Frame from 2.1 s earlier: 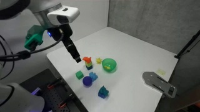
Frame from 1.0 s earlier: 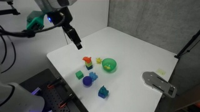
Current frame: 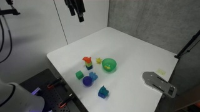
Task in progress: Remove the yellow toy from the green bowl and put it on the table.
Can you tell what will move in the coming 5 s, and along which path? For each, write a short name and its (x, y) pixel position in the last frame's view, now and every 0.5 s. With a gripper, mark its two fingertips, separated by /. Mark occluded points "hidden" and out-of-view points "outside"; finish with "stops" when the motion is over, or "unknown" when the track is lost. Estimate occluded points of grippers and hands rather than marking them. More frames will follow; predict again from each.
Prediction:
gripper: (81, 22)/(74, 17) (89, 17)/(82, 11) (97, 20)/(90, 15) (103, 30)/(97, 24) (105, 41)/(100, 35) (110, 52)/(107, 45) (111, 54)/(108, 47) (111, 58)/(109, 51) (111, 60)/(109, 54) (110, 65)/(108, 59) (110, 68)/(108, 62)

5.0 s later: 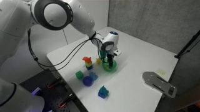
yellow toy: (108, 68) (108, 68) (108, 68) (108, 69) (108, 70) (109, 68) (110, 64) (111, 61) (113, 67) (110, 74) (105, 78)
gripper: (110, 68)/(108, 62) (110, 68)/(108, 62) (109, 69)/(107, 64) (109, 72)/(108, 66) (111, 73)/(109, 67) (111, 73)/(110, 69) (112, 68)/(111, 66) (114, 63)/(113, 60) (117, 70)/(116, 67) (113, 78)/(112, 75) (110, 76)/(108, 70)

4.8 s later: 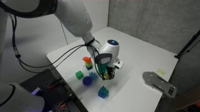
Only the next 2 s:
yellow toy: (107, 76) (101, 80) stops
gripper: (110, 79)/(108, 75) (110, 70)/(107, 62) (108, 61)/(103, 54) (102, 55)/(97, 48) (92, 48)/(85, 43)

